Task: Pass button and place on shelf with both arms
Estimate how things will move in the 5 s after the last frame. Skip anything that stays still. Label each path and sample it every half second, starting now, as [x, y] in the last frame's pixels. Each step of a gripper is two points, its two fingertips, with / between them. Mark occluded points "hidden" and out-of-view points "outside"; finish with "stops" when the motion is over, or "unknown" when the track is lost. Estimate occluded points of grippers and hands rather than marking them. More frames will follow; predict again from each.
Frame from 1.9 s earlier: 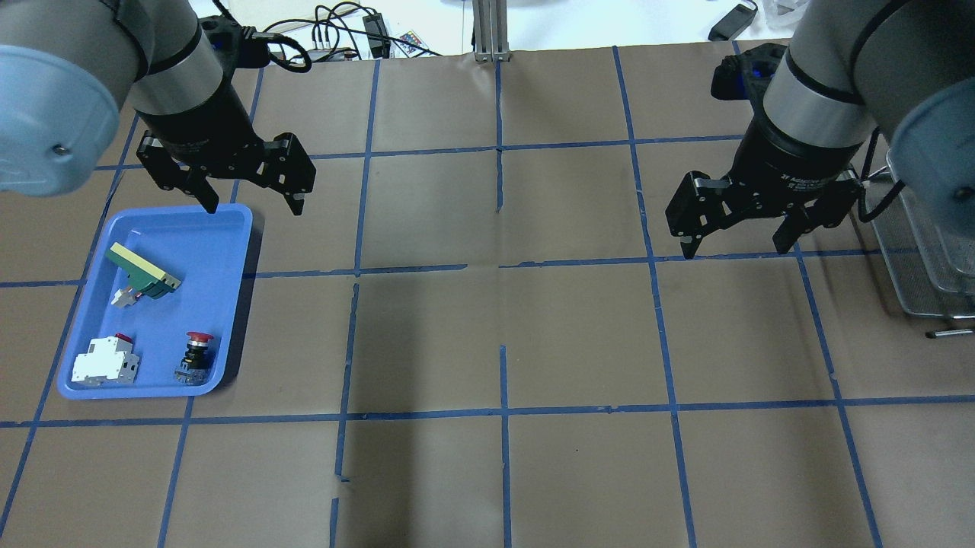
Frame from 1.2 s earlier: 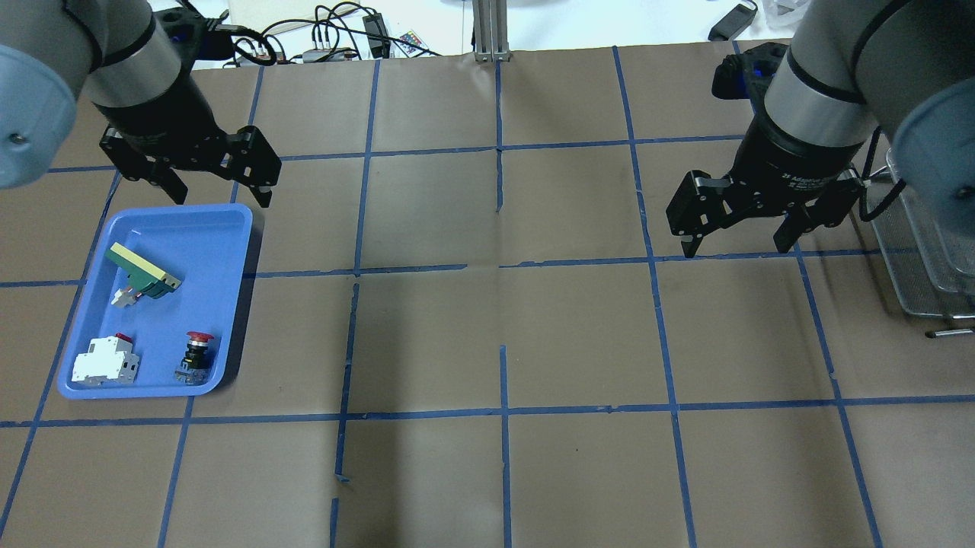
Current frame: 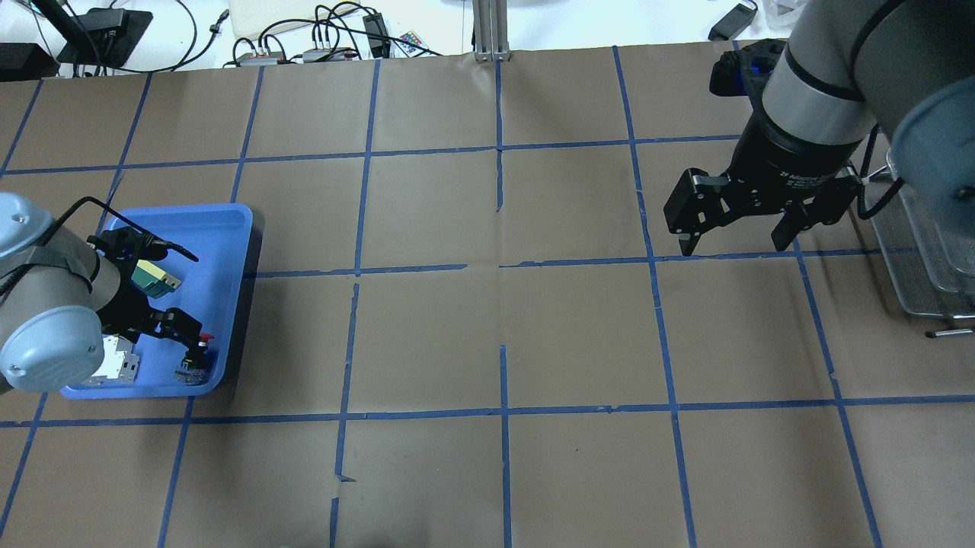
red-capped push button: [195, 358] [195, 358] [193, 351] [190, 344] [213, 269] [309, 226] [425, 213] [529, 209] [565, 210] [568, 207] [576, 199]
robot's left gripper: [151, 335]/[204, 340] [169, 363]/[217, 371] [189, 370]/[213, 376] [188, 354]/[203, 361] [203, 270]/[212, 284] [308, 227]/[307, 246] [424, 210]/[423, 232] [512, 208]/[514, 231] [544, 210]/[546, 234] [544, 208]/[547, 233] [549, 203]/[553, 228]
robot's right gripper: [689, 249]/[775, 244] [690, 249]/[777, 245] [692, 245]/[778, 240] [688, 239]/[774, 234] [695, 226]/[776, 213] [706, 215]/[769, 187] [680, 225]/[714, 177] [681, 227]/[705, 173] [687, 224]/[698, 164] [658, 223]/[665, 161] [637, 228]/[641, 163]

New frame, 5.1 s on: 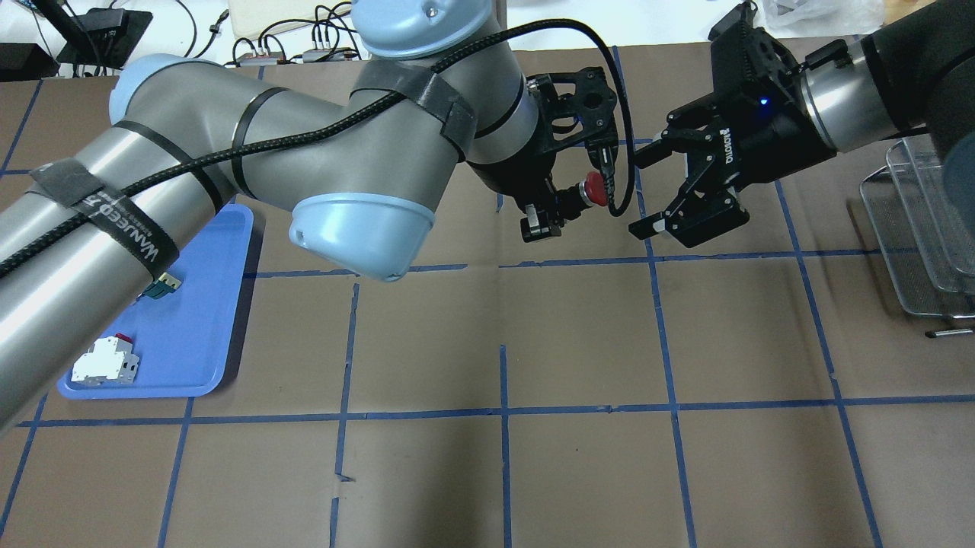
red-capped push button: [577, 198] [588, 185] [594, 182] [597, 182] [596, 184] [597, 181] [600, 180] [599, 181] [682, 170] [852, 141] [957, 175]
robot's left gripper: [551, 202]/[555, 227] [562, 190]/[567, 215] [569, 190]/[575, 215] [571, 188]/[576, 214] [570, 192]/[576, 217] [571, 189]/[577, 215] [570, 185]/[577, 213] [548, 155]/[567, 223] [419, 141]/[453, 199] [301, 146]/[358, 179] [258, 153]/[327, 169]
robot's right gripper: [634, 229]/[637, 164] [618, 222]/[621, 154] [605, 225]/[607, 157] [599, 223]/[602, 160] [594, 205]/[596, 163] [594, 200]/[595, 169] [595, 197]/[597, 169] [597, 196]/[598, 168] [688, 184]/[691, 158] [859, 152]/[865, 128] outside

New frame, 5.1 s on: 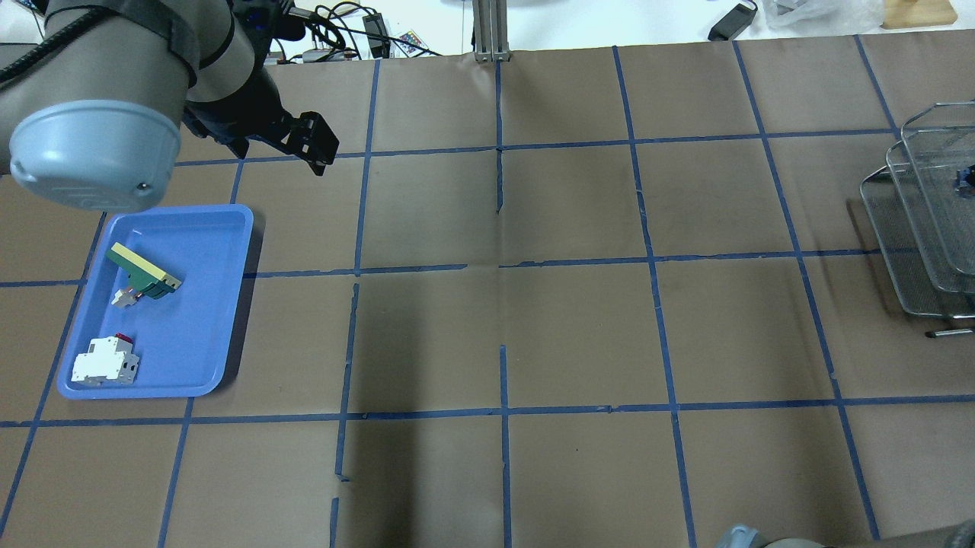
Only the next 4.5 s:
red-capped push button: [969, 180] [971, 192] [972, 199] hidden hidden hidden hidden hidden hidden hidden
robot's left gripper: [254, 155]/[324, 169] [239, 181]/[312, 188] [232, 193]/[307, 200] [224, 206]/[300, 212] stops
robot's right gripper: outside outside outside outside outside [930, 187]/outside [732, 204]/[824, 204] [677, 230]/[772, 234] [689, 240]/[783, 247] [702, 241]/[797, 254]

